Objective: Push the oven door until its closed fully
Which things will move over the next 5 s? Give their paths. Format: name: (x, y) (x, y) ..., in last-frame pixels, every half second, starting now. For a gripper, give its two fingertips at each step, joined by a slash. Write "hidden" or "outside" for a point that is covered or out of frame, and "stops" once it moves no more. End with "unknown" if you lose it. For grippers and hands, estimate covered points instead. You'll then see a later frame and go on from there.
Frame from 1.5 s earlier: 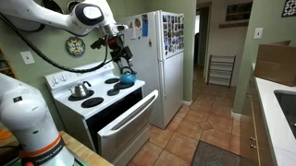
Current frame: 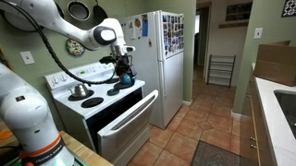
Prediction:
gripper: (133, 83)/(124, 83) (135, 98)/(125, 95) (137, 104)/(128, 100) (138, 104)/(128, 99) (140, 103)/(131, 99) (142, 109)/(136, 106) (142, 113)/(141, 112) (142, 115)/(142, 115) (144, 116)/(143, 116) (142, 114)/(142, 114) (141, 114)/(141, 114)

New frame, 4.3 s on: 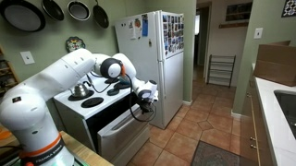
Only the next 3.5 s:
white oven door: (126, 127) (126, 126) (125, 126) (123, 124) (120, 123) stops
gripper: (143, 115)/(143, 115) (142, 114)/(142, 114) (141, 113)/(141, 113) (138, 112)/(138, 112) (129, 105)/(129, 105) (131, 102)/(130, 102) (135, 99)/(134, 98) (134, 95)/(127, 94)

